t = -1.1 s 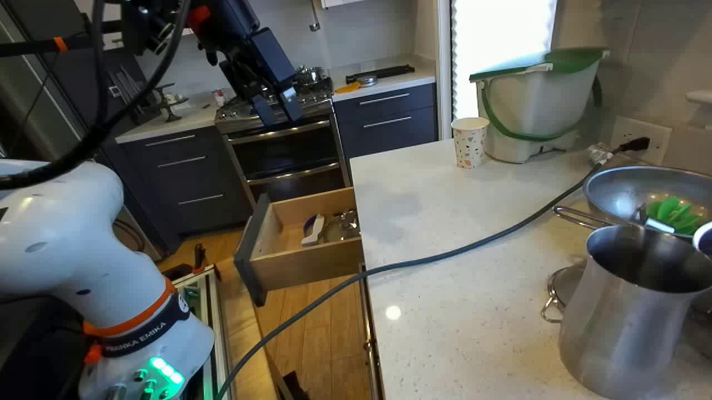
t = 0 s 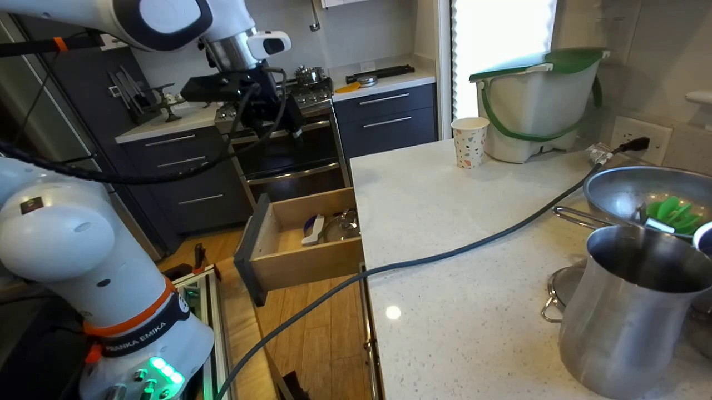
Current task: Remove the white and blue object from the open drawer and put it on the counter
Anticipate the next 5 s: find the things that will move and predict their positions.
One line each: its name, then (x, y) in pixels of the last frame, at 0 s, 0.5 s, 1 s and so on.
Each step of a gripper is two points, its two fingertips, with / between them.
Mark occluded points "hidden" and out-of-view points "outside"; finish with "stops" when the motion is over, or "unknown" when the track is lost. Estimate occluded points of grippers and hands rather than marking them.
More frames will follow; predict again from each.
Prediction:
white and blue brush: (313, 230) (313, 230) (313, 230) (313, 230) (313, 230) (313, 230) (314, 229) (314, 225) (311, 213) (312, 195) (327, 185)
gripper: (301, 147)/(270, 145) (302, 182)/(270, 182) (310, 200)/(278, 201) (320, 208)/(290, 212) (328, 212)/(301, 219) (334, 216)/(309, 223) (327, 221)/(316, 224) (327, 218)/(318, 221) (325, 205)/(316, 207) (332, 180)/(323, 182) (342, 171)/(333, 173)

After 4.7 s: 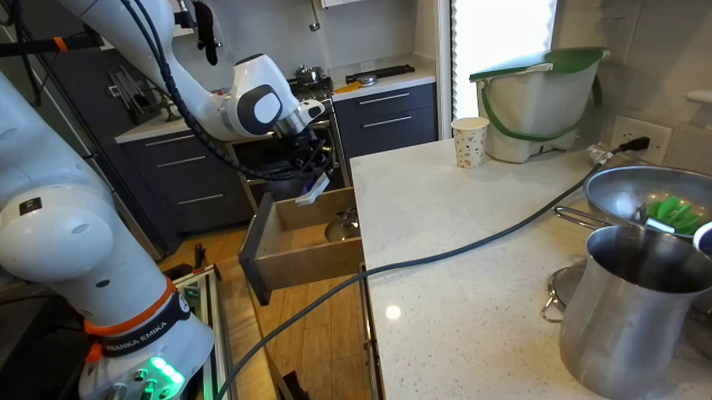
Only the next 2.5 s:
white and blue brush: (313, 189) (334, 184) (354, 181) (369, 191) (378, 193) (380, 193)
gripper: (332, 179)/(323, 181) (356, 163)/(347, 164) (381, 173)/(374, 172) (396, 190)/(390, 186) (405, 196)/(398, 187) (406, 168)/(393, 156)

